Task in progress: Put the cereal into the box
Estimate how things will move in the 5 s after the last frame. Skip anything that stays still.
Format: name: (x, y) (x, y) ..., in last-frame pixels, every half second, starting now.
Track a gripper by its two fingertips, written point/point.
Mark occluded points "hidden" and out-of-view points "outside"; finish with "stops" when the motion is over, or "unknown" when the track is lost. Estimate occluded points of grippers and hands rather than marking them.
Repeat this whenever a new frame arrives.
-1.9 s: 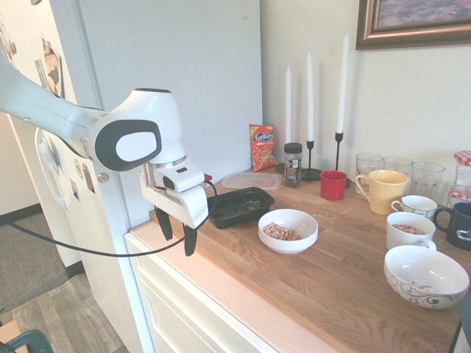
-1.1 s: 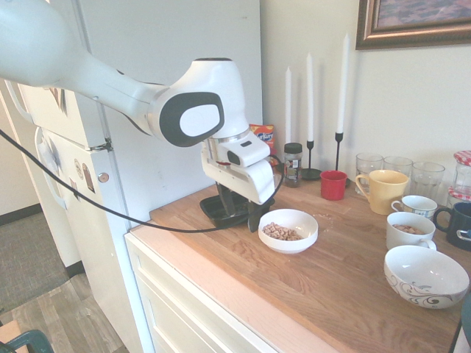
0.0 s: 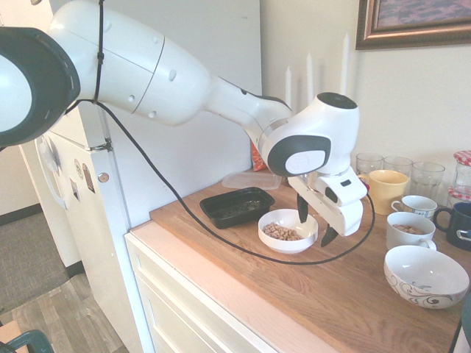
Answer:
small white bowl: (288, 231) (288, 231) (288, 231) (287, 228) (286, 224) (288, 219) (293, 212) (295, 191) (273, 174) (253, 177) (245, 178)
tan cereal pieces: (282, 232) (282, 232) (282, 232) (282, 228) (281, 224) (284, 218) (289, 211) (290, 190) hidden hidden hidden
gripper: (325, 244)/(305, 222) (320, 255)/(302, 231) (315, 253)/(298, 230) (313, 252)/(301, 234) (309, 247)/(304, 239) (307, 239)/(306, 237) (315, 229)/(314, 227) (321, 203)/(320, 201) (295, 177)/(294, 176) (275, 176)/(274, 176) (266, 171)/(264, 171)

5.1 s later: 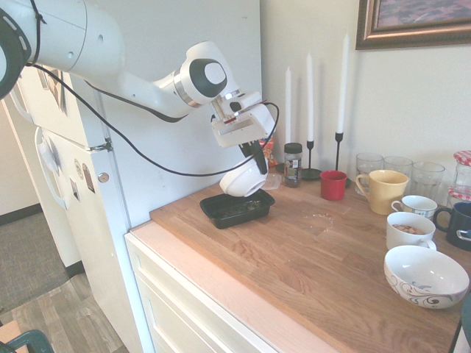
small white bowl: (244, 178) (244, 181) (248, 180) (254, 180) (256, 182) (254, 179) (257, 171) (257, 171) (259, 174) (261, 170) (266, 164)
gripper: (265, 171)/(263, 171) (263, 178)/(261, 178) (267, 164)/(265, 165) (265, 163)/(265, 164) (266, 163)/(265, 164) (262, 159)/(262, 161) (263, 149)/(263, 151) (262, 149)/(261, 151) (261, 151)/(261, 153) (261, 149)/(261, 151) (275, 144)/(275, 146)

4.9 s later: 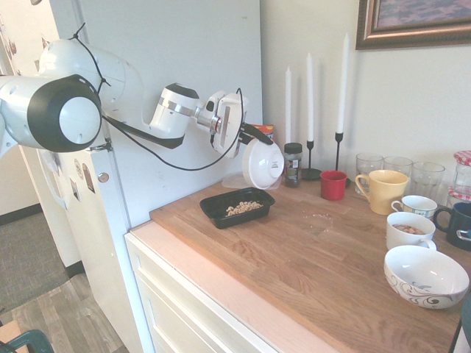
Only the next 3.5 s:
small white bowl: (263, 163) (274, 165) (285, 167) (291, 186) (293, 204) (301, 219) (307, 224) (311, 226)
gripper: (271, 143)/(270, 145) (291, 146)/(290, 147) (318, 167)/(316, 166) (316, 201)/(314, 199) (313, 218)/(312, 216) (321, 239)/(320, 237) (327, 243)/(326, 241) (332, 254)/(327, 245)

